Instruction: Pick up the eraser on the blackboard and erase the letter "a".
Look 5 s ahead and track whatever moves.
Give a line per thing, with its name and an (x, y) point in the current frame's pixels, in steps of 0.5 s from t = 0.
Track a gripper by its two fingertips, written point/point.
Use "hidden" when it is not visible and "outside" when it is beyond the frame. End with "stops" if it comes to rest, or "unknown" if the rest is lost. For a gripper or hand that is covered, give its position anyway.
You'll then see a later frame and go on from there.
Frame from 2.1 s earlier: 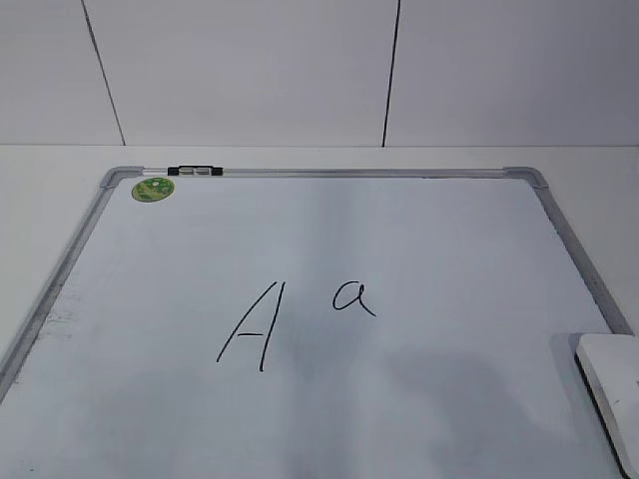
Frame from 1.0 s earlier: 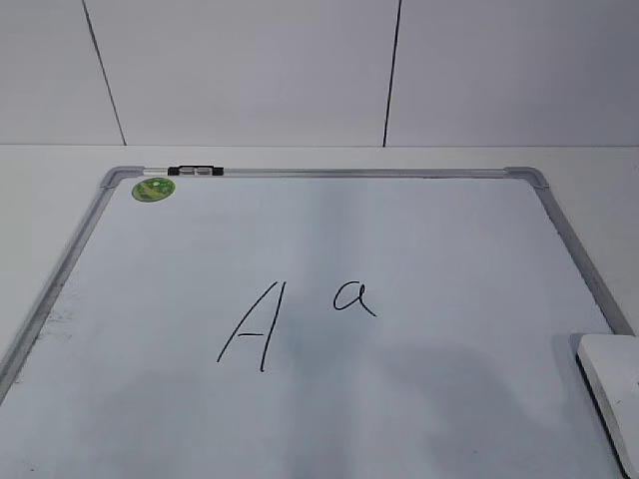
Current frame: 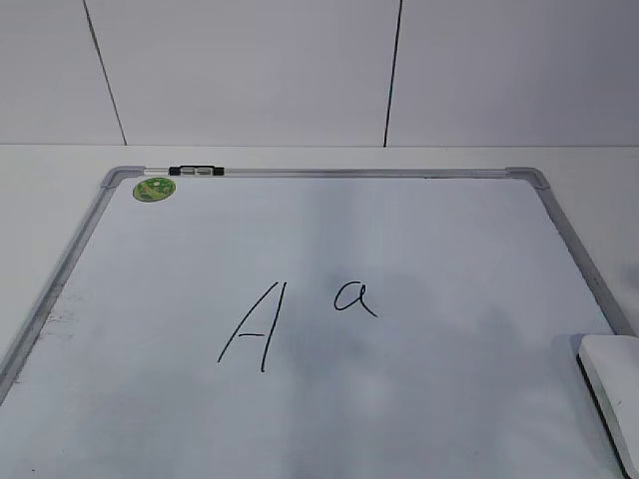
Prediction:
right gripper: outside outside outside outside outside outside (634, 415)/(637, 401) (623, 416)/(637, 402) (613, 417)/(637, 402) (604, 421)/(637, 406) (597, 422)/(637, 406)

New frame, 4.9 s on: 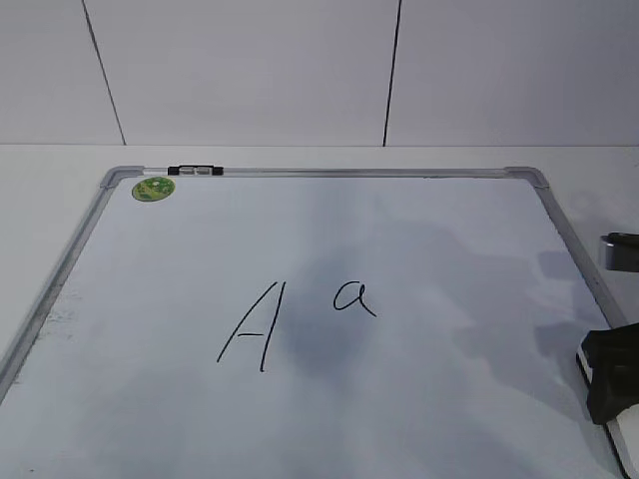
white board eraser: (625, 403) (625, 403) (625, 403) (625, 402) (626, 402) (620, 392) (607, 372) (587, 326) (584, 334) (587, 331) (590, 327)
right gripper: (597, 423)/(637, 407) (594, 416)/(637, 400) (596, 415)/(637, 398) (597, 413)/(637, 396) (598, 411)/(637, 393) (591, 400)/(637, 380) (575, 376)/(637, 352) (554, 333)/(637, 299) (553, 343)/(637, 306) (556, 340)/(637, 304) (559, 336)/(637, 302)

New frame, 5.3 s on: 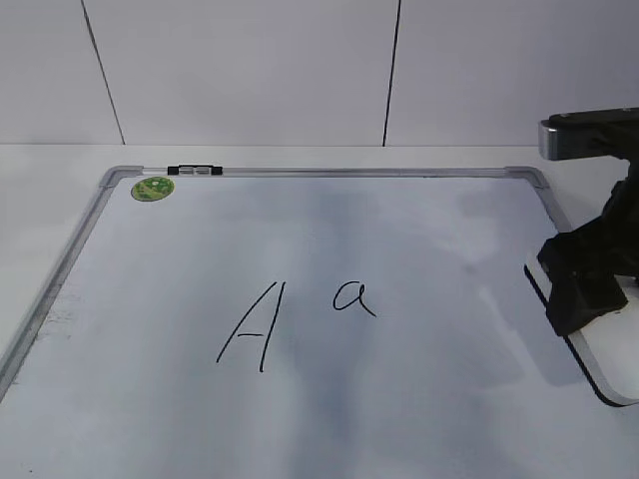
white board eraser: (592, 325) (592, 324) (592, 323) (591, 323) (591, 323) (591, 323) (591, 323) (581, 321) (518, 287) (445, 271) (415, 279)
left gripper: outside (16, 259)/(0, 263) (28, 279)/(5, 283) (43, 296)/(15, 300) (49, 300)/(22, 304) (50, 305)/(27, 308) (49, 305)/(33, 307) stops
right gripper: (560, 334)/(637, 300) (560, 334)/(637, 299) (560, 333)/(637, 298) (559, 332)/(637, 297) (559, 332)/(637, 297) (559, 332)/(637, 297) (559, 332)/(637, 297) (547, 330)/(633, 300) (476, 297)/(559, 267) (410, 283)/(479, 252) (384, 290)/(446, 262)

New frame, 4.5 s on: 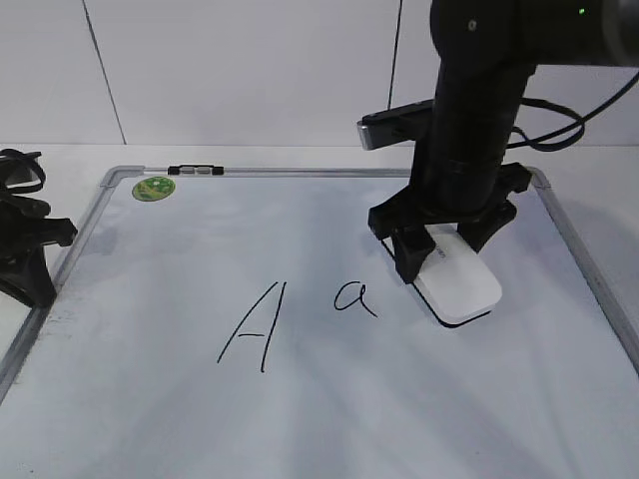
white board eraser: (442, 270) (415, 280) (405, 289) (395, 299) (375, 314) (355, 315) (366, 239) (420, 138) (448, 86) hidden hidden
right gripper: (407, 282)/(475, 251) (384, 291)/(446, 263) (374, 301)/(435, 272) (364, 311)/(425, 282) (344, 327)/(404, 294) (324, 330)/(383, 292) (332, 254)/(396, 216) (378, 147)/(455, 111) (401, 91)/(486, 57) outside outside

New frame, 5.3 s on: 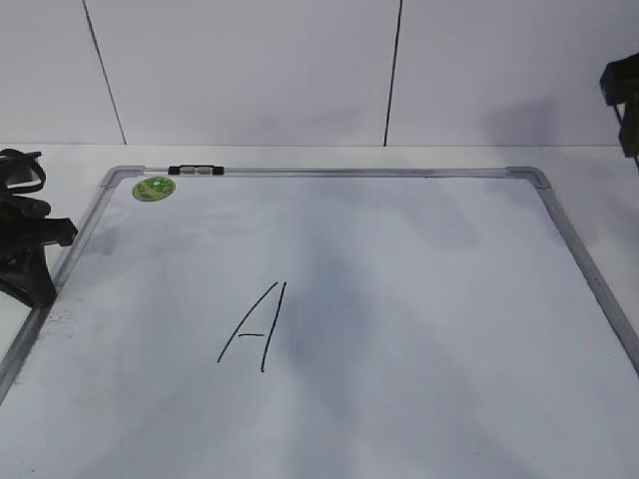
white board eraser: (637, 163) (628, 201) (606, 230) (585, 260) (568, 282) (570, 281) (574, 277) stops
right gripper: (628, 157)/(637, 145) (612, 207)/(637, 196) (582, 234)/(626, 225) (553, 262)/(614, 253) (530, 283)/(604, 275) (532, 282)/(604, 273) (539, 280)/(609, 271) (536, 280)/(608, 274) (537, 248)/(607, 242) (542, 204)/(608, 199) (548, 161)/(611, 159)

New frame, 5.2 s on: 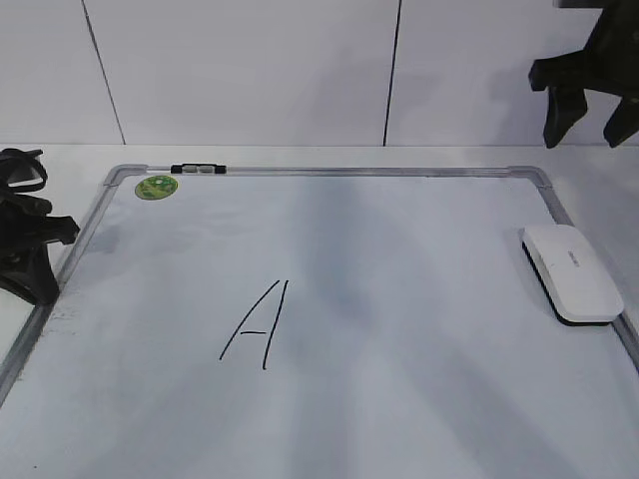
left gripper: (52, 303)/(37, 304) (41, 278)/(14, 281) (26, 153)/(0, 160) outside outside outside outside outside outside outside outside
right gripper: (550, 148)/(612, 147) (553, 118)/(618, 121) (598, 37)/(637, 40) outside outside outside outside outside outside outside outside

